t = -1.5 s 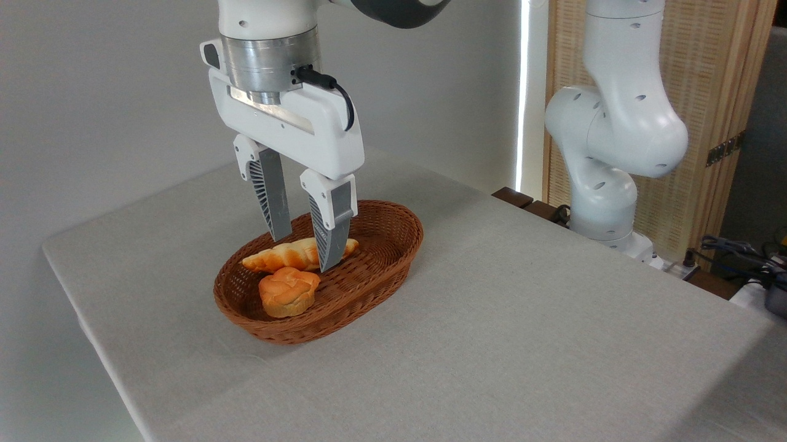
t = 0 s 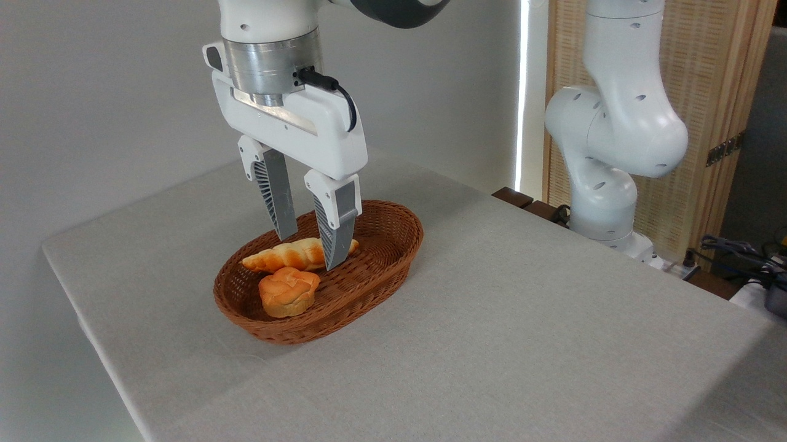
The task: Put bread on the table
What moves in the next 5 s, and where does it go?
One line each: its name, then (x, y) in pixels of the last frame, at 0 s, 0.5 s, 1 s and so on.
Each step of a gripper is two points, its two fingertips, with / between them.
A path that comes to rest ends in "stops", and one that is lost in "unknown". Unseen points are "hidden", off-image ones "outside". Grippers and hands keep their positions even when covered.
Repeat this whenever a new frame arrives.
robot gripper: (285, 238)/(330, 270) (286, 238)/(330, 270) (286, 238)/(331, 270) (289, 237)/(331, 269) (293, 236)/(332, 267) (296, 235)/(332, 265) (310, 239)/(335, 267) (313, 246)/(332, 273) (311, 254)/(328, 277) (313, 256)/(324, 271) (305, 249)/(316, 264)

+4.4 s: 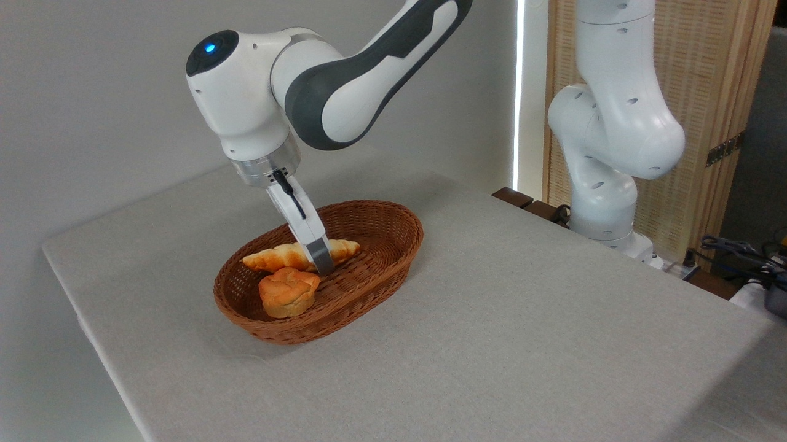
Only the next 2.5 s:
golden striped croissant: (300, 257) (296, 255) (297, 245) (349, 266) (363, 301) (364, 316)
robot gripper: (315, 258)/(326, 273) (307, 251)/(318, 265) (308, 240)/(322, 254) (358, 256)/(377, 271) (371, 268)/(400, 289) (340, 241)/(373, 270)

